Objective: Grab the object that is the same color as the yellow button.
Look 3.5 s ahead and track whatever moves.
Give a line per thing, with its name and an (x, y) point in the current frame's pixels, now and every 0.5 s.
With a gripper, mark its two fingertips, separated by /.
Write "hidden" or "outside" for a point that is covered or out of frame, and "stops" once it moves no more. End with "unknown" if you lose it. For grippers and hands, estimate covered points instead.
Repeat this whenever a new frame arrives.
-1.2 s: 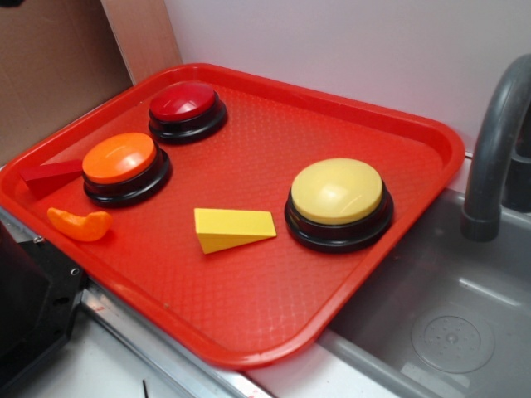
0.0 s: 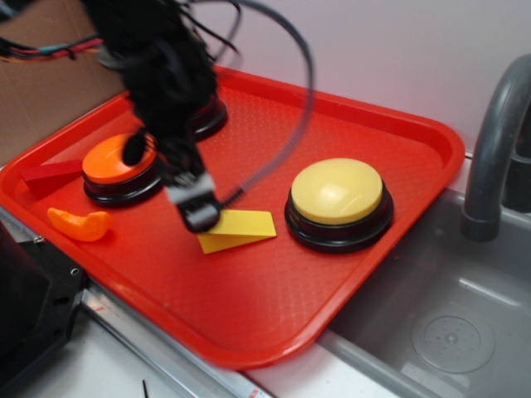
yellow wedge block: (231, 228) (219, 236) (207, 244) (201, 248) (200, 249) (199, 251) (205, 250) (221, 239)
robot's right gripper: (190, 167)/(206, 217) (245, 189)/(261, 237) (217, 207)/(229, 252) (210, 220)/(209, 272) (185, 174)/(167, 228) (193, 192)/(162, 251) (202, 225)/(171, 278) (221, 229)/(202, 271)

